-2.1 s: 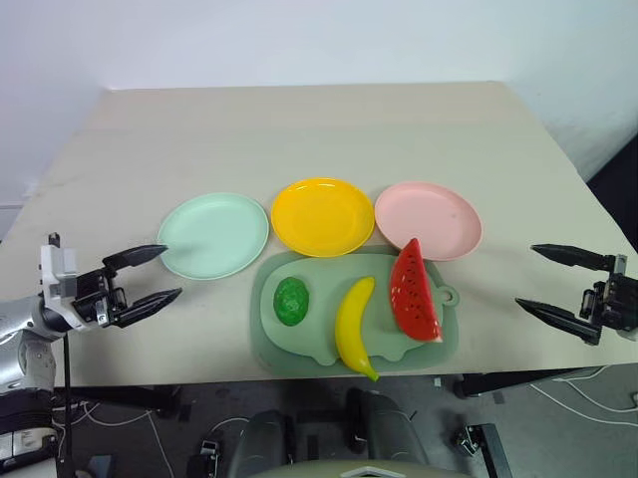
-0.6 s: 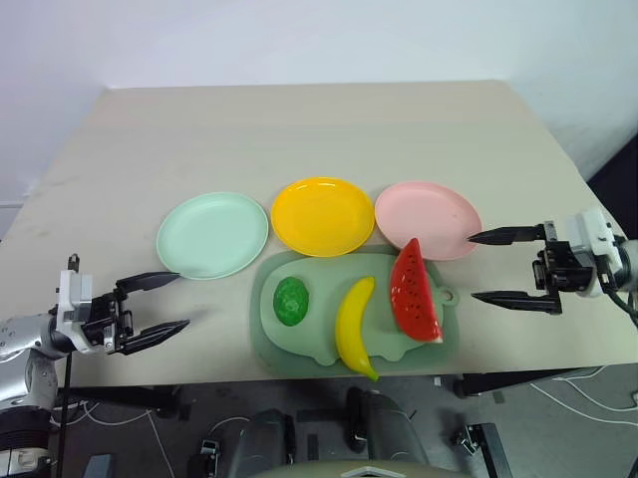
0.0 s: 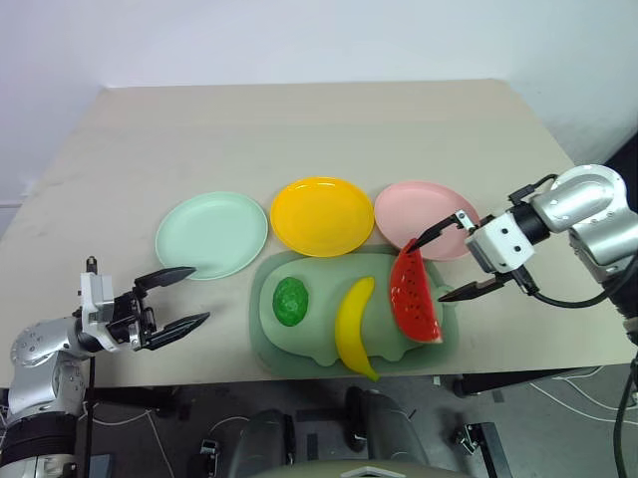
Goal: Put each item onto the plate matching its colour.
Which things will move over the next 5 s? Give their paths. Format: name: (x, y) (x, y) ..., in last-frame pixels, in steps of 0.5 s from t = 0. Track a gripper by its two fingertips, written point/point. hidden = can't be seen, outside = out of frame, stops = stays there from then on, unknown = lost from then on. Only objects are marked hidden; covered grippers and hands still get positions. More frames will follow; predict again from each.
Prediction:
red watermelon slice: (414, 294) (413, 291) (411, 285) (412, 274) (422, 248) (435, 224) (439, 220) (443, 216) stops
left gripper: (196, 269)/(210, 313) (198, 268)/(213, 312) (199, 269)/(215, 313) (202, 272)/(219, 315) (205, 272)/(222, 315) (208, 273)/(225, 316) (199, 267)/(217, 310) (190, 260)/(209, 304) (173, 263)/(195, 308) (149, 273)/(174, 318) (145, 277)/(171, 321)
right gripper: (407, 252)/(438, 300) (396, 284)/(436, 317) (387, 305)/(429, 324) (387, 292)/(425, 310) (392, 256)/(422, 283) (401, 221)/(421, 257) (392, 202)/(411, 243) (384, 183)/(402, 229) (356, 237)/(389, 283) (340, 299)/(381, 339) (333, 312)/(365, 341)

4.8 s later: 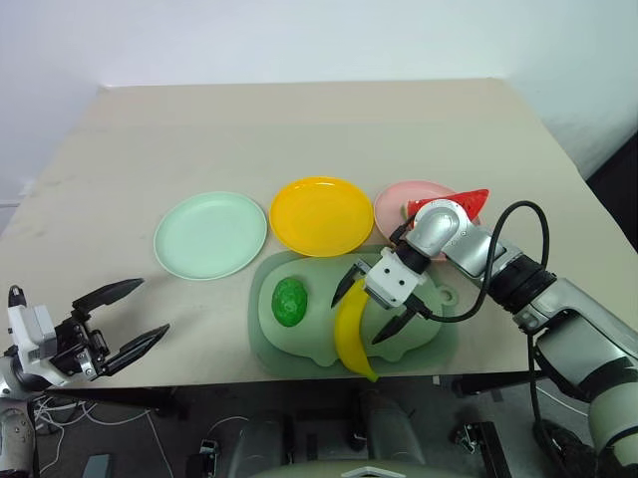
yellow banana: (351, 328) (347, 335) (307, 255) (312, 220) (311, 212) (317, 214) stops
left gripper: (145, 280)/(169, 324) (147, 274)/(172, 318) (155, 272)/(179, 315) (151, 270)/(177, 313) (151, 265)/(178, 307) (167, 258)/(194, 299) (205, 255)/(235, 287) (247, 253)/(282, 274) (275, 271)/(309, 284) (289, 277)/(315, 290) (289, 271)/(310, 286)
right gripper: (331, 307)/(372, 344) (335, 319)/(356, 337) (300, 232)/(316, 263) (311, 205)/(312, 229) (318, 186)/(313, 220) (365, 169)/(363, 222) (424, 211)/(423, 266) (483, 266)/(482, 319) (479, 266)/(474, 317) (479, 267)/(470, 317) (478, 263)/(469, 313)

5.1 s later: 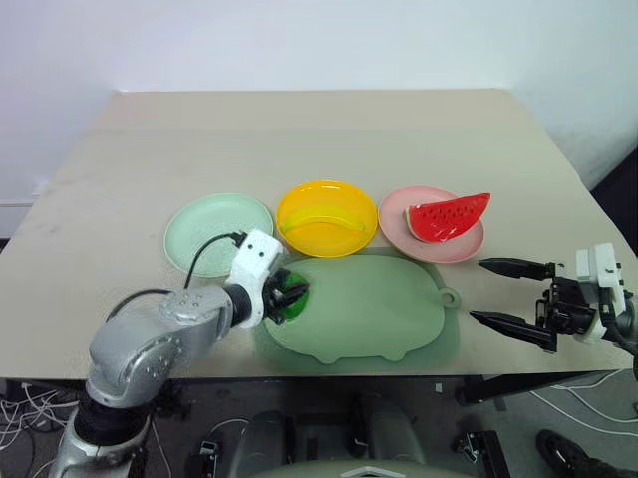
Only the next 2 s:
green avocado: (291, 296) (245, 235) (232, 233) (220, 231) (213, 227)
left gripper: (288, 270)/(309, 285) (240, 212)/(262, 223) (203, 211)/(230, 228) (165, 211)/(198, 233) (114, 221)/(151, 247)

